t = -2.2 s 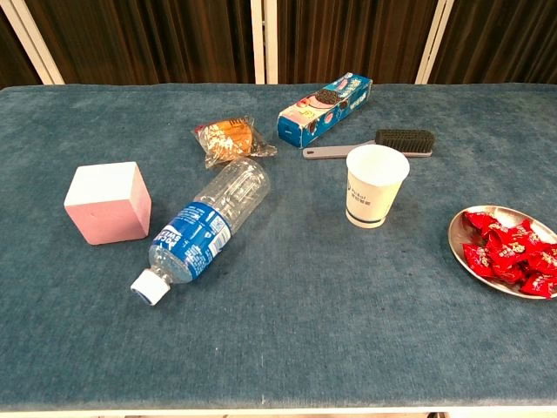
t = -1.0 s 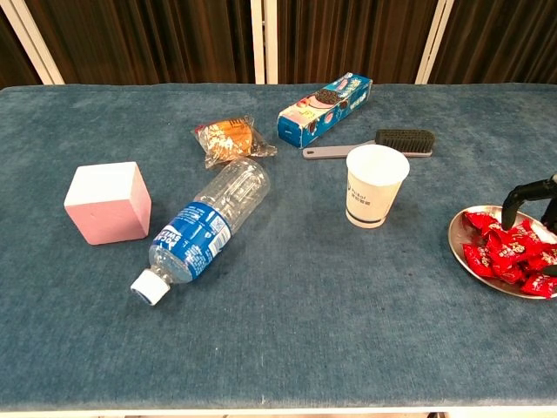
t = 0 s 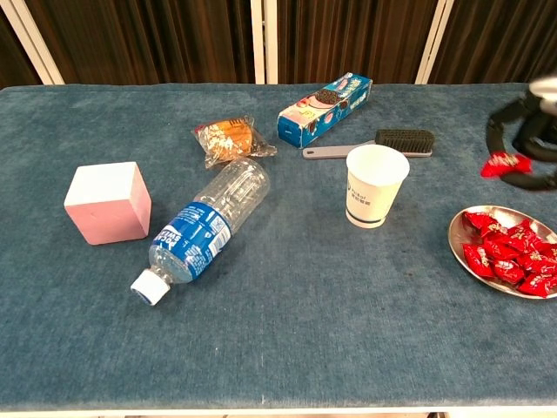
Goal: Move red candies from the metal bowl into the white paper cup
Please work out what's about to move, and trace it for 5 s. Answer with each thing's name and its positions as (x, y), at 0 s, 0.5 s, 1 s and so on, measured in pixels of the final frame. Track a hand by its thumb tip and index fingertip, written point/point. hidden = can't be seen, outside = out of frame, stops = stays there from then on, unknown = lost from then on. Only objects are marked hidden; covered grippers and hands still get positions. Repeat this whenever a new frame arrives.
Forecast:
red wrapped candy: (506, 165) (393, 144) hidden hidden hidden hidden hidden hidden hidden hidden hidden
red wrapped candy: (497, 233) (497, 233) (497, 233) (497, 233) (497, 234) (505, 227) (482, 194) (398, 138) (364, 151) hidden hidden
red wrapped candy: (523, 236) (523, 236) (523, 236) (523, 236) (523, 236) (532, 224) (512, 183) (427, 124) (392, 135) (385, 161) (381, 178)
red wrapped candy: (536, 262) (536, 262) (536, 262) (536, 262) (536, 264) (531, 261) (526, 254) stops
red wrapped candy: (534, 245) (534, 245) (534, 245) (534, 245) (534, 245) (530, 240) (523, 233) stops
right robot hand: (502, 177)/(496, 154) (392, 155)/(385, 135) (403, 152)/(381, 125) (484, 195)/(454, 163) (540, 245)/(511, 214) (526, 241)/(508, 218) (495, 199)/(491, 186) (411, 142)/(406, 128) (375, 151)/(370, 141) (375, 160)/(364, 149) (435, 178)/(418, 161)

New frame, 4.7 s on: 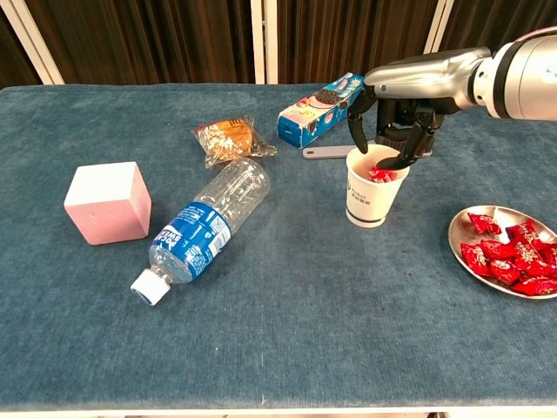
red wrapped candy: (484, 224) (484, 224) (484, 224) (483, 223) (479, 210) (412, 155) (377, 161) (379, 179) stops
right robot hand: (378, 165)/(363, 152) (473, 187)/(454, 167) (524, 212)/(504, 188) (504, 230)/(485, 208) (488, 217)/(473, 200) (421, 163)/(406, 145) (394, 162)/(377, 143) (443, 174)/(416, 146) (492, 253)/(465, 226) (488, 272)/(462, 245) (483, 270)/(466, 246)

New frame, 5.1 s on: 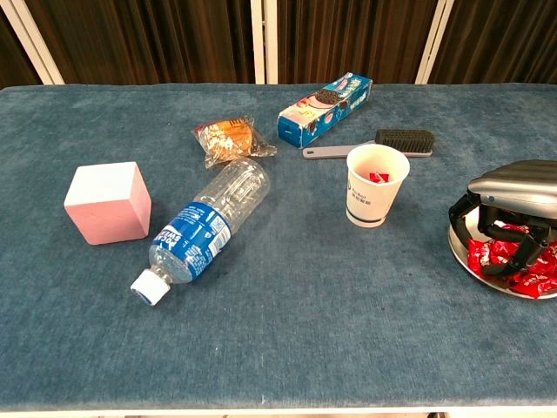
red wrapped candy: (478, 258) (471, 219) (396, 139) (371, 171) stops
red wrapped candy: (500, 250) (497, 245) (494, 245) (494, 245) (494, 245) (494, 245) (492, 242) (445, 153) (387, 154) (380, 176) (380, 176)
red wrapped candy: (527, 254) (527, 252) (525, 250) (525, 250) (525, 250) (523, 245) (519, 243) stops
red wrapped candy: (539, 266) (537, 266) (535, 266) (535, 266) (535, 266) (532, 266) (527, 265) stops
right robot hand: (483, 270)/(468, 246) (473, 231)/(465, 208) (397, 152)/(390, 129) (386, 158)/(362, 138) (510, 218)/(478, 191) (517, 246)/(492, 223) (500, 250)/(489, 232) (449, 161)/(442, 143) (394, 157)/(383, 143) (431, 151)/(400, 120) (555, 230)/(528, 199)

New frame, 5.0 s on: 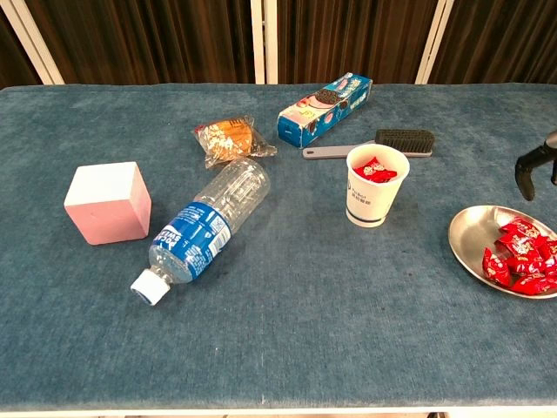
red wrapped candy: (517, 245) (514, 243) (498, 245) (495, 246) (485, 220) (417, 140) (373, 156) stops
red wrapped candy: (495, 267) (495, 267) (491, 266) (487, 265) (482, 264) stops
right robot hand: (555, 230)/(528, 199) (534, 248)/(500, 220) (513, 247)/(477, 222) (507, 250)/(476, 228) (490, 226)/(476, 211) (422, 148)/(411, 131) (381, 161)/(367, 145) (423, 164)/(399, 142) (538, 199)/(509, 166) (530, 229)/(501, 199) (521, 239)/(502, 217)

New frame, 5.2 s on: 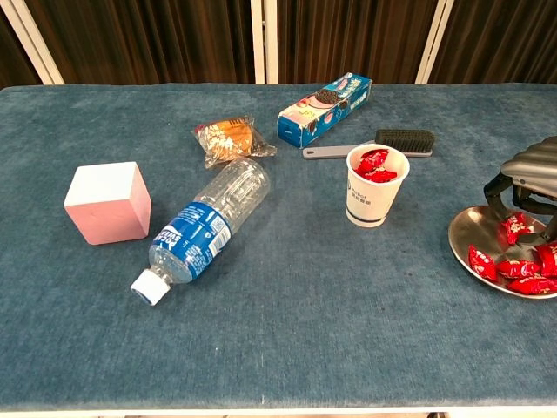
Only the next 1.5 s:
red wrapped candy: (516, 227) (475, 153) (392, 146) (372, 158)
right robot hand: (518, 238)/(505, 219) (478, 165)/(467, 145) (397, 156)/(382, 138) (399, 154)/(375, 132)

